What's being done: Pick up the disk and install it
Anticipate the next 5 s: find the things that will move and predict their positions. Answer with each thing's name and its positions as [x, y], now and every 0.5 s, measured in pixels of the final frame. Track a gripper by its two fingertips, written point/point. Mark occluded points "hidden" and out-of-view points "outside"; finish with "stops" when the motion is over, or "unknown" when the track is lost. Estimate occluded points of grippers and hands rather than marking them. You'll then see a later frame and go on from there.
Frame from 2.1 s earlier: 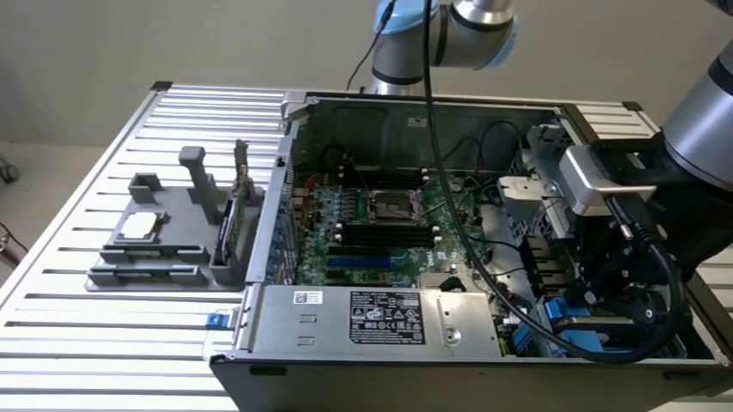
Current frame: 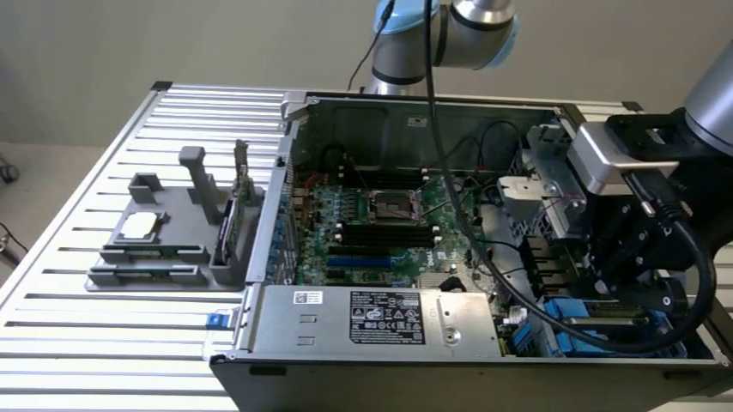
gripper: [578, 296]/[580, 299] [582, 292]/[584, 296] [590, 289]/[591, 292] [593, 288]/[594, 291] [593, 288]/[594, 291] [593, 288]/[594, 291] [589, 281]/[598, 299] [588, 276]/[600, 304] [591, 273]/[602, 301] [597, 273]/[604, 292] [599, 267]/[606, 286]

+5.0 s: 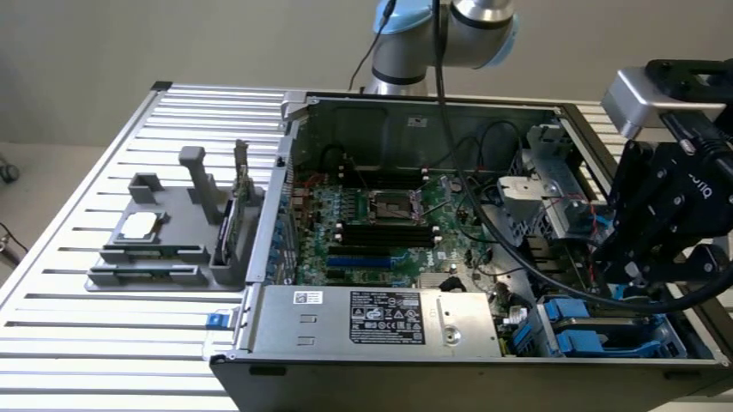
gripper: [599, 267]/[606, 286] [602, 261]/[609, 280] [605, 258]/[611, 277] [607, 257]/[611, 276] [608, 257]/[610, 275] [609, 257]/[610, 275] [610, 257]/[609, 274] stops

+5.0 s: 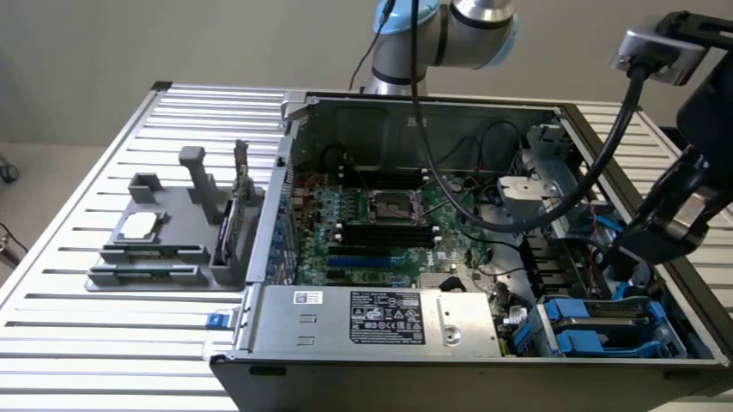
gripper: [615, 257]/[607, 271] [617, 258]/[607, 271] [618, 258]/[607, 270] [619, 259]/[606, 270] [620, 261]/[606, 270] [621, 262]/[605, 270] [622, 264]/[605, 270] [623, 265]/[604, 270] stops

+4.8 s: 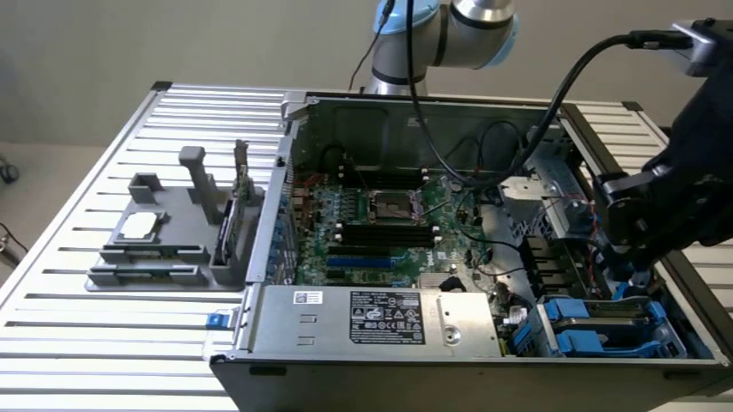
gripper: [625, 269]/[603, 270] [625, 271]/[603, 270] [626, 273]/[603, 270] [628, 272]/[605, 269] [634, 269]/[611, 265] [645, 265]/[622, 261] [655, 263]/[632, 259] [661, 264]/[638, 260] [658, 269]/[635, 263] [655, 274]/[632, 266] [652, 278]/[629, 269]

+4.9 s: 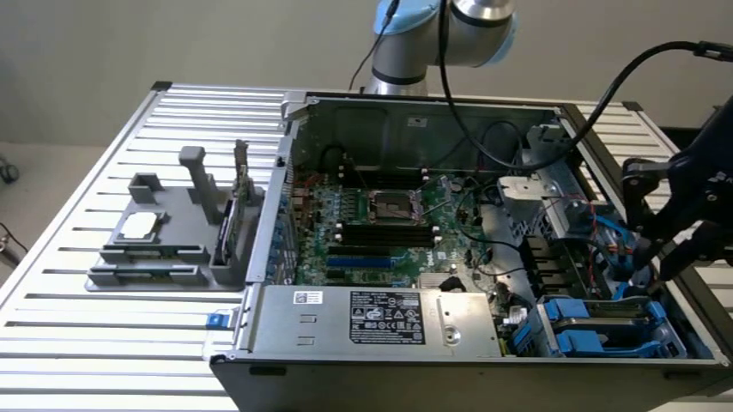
gripper: [653, 277]/[630, 268] [650, 280]/[627, 271] [649, 284]/[627, 275] [653, 288]/[630, 278] [657, 292]/[635, 282] [656, 296]/[633, 286] [656, 300]/[634, 289] [655, 302]/[635, 291] [650, 301]/[638, 294] stops

